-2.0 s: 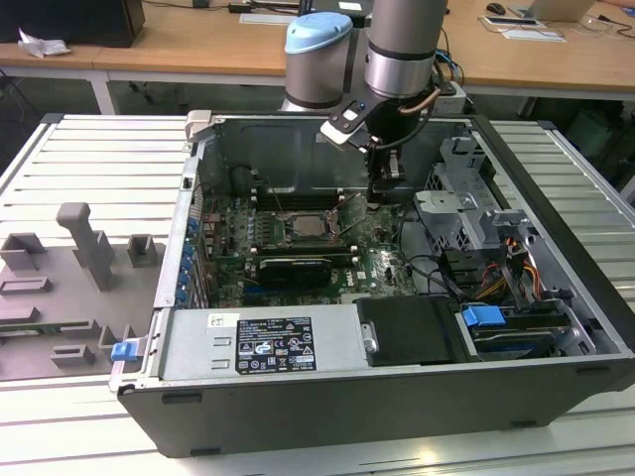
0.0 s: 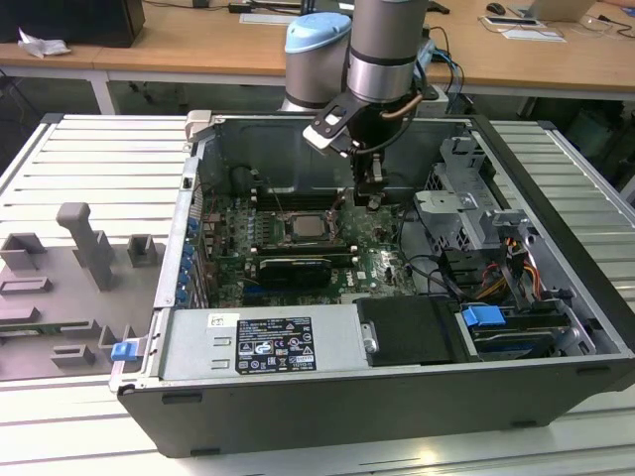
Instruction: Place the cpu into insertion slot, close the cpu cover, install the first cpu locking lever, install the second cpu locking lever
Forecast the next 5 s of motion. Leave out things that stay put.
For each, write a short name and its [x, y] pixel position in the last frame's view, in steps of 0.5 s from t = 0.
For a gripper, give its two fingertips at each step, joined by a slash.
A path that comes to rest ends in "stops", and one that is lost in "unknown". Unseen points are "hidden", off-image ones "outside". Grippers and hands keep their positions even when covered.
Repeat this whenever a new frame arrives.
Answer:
metal CPU socket cover: [341, 211] [338, 210] [334, 210] [326, 211] [310, 226] stops
gripper: [361, 205]/[361, 205] [354, 206]/[354, 206] [346, 207]/[346, 207] [342, 207]/[342, 207] [339, 208]/[339, 208] [334, 210]/[334, 210] [325, 211]/[325, 210] [319, 211]/[319, 211] [313, 211]/[313, 211] [310, 211]/[310, 210] [311, 204]/[311, 204]

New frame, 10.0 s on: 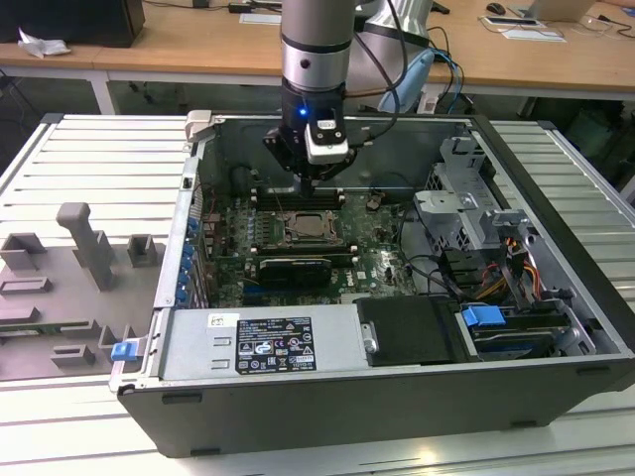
gripper: [308, 197]/[307, 196] [307, 197]/[307, 196] [307, 196]/[306, 196] [306, 197]/[306, 197] [303, 197]/[302, 197] [290, 196]/[290, 196] [279, 196]/[279, 196] [271, 196]/[271, 196] [264, 196]/[263, 196] stops

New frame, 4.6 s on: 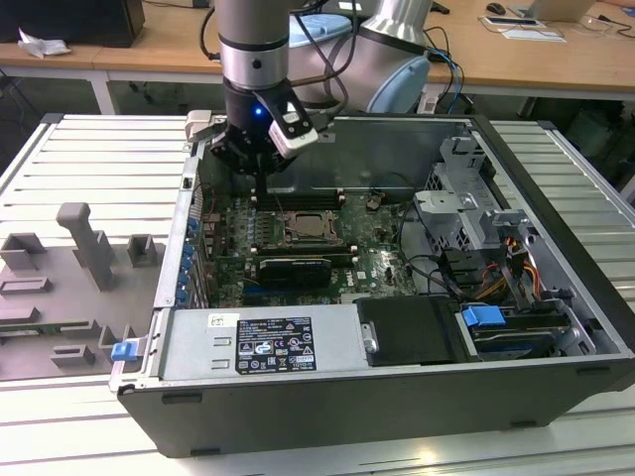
thin metal CPU locking lever: [276, 196] [277, 196] [279, 196] [280, 196] [287, 198] [303, 203] stops
gripper: [262, 194]/[261, 194] [262, 192]/[261, 192] [263, 189]/[263, 189] [269, 189]/[268, 189] [280, 188]/[279, 188] [291, 188]/[291, 188] [293, 186]/[292, 186] [294, 190]/[294, 190] [299, 192]/[298, 192] [303, 195]/[303, 195] [308, 197]/[308, 197]

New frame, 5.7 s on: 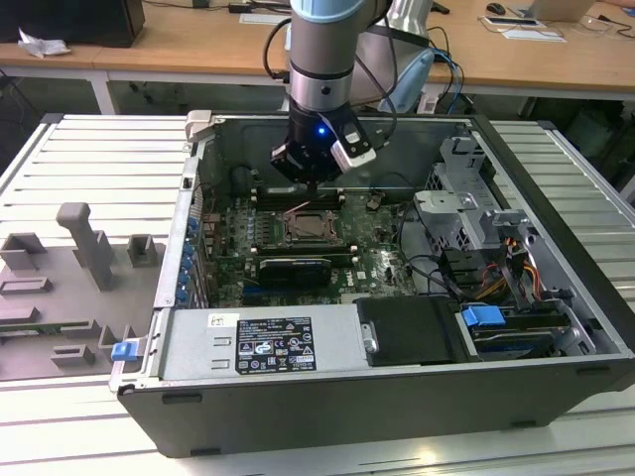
gripper: [311, 199]/[311, 199] [313, 200]/[313, 200] [315, 202]/[315, 202] [317, 204]/[317, 204] [318, 207]/[317, 207] [318, 209]/[318, 209] stops

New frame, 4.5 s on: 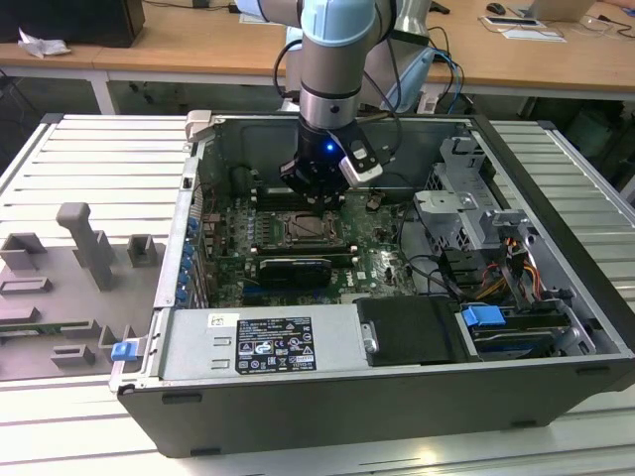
gripper: [319, 214]/[318, 214] [319, 213]/[318, 213] [319, 210]/[319, 210] [319, 204]/[319, 204] [320, 205]/[319, 205] [320, 205]/[319, 205] [320, 207]/[320, 207] [320, 208]/[320, 208] [321, 209]/[320, 209] [321, 201]/[321, 201] [323, 208]/[323, 208]

